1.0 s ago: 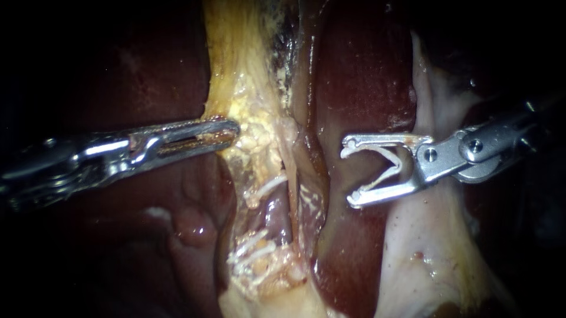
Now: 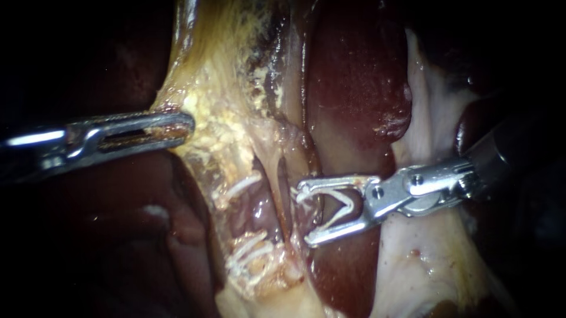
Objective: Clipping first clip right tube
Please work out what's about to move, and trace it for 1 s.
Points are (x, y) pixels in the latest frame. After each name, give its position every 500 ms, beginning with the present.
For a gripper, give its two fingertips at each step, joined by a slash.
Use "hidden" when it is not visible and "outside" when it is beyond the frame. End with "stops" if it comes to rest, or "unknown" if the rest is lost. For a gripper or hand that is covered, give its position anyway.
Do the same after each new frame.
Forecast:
white surgical clip: (328, 208) (304, 218) (294, 233)
right gripper: (298, 185)/(308, 241) (278, 196)/(285, 251) (267, 216)/(277, 264)

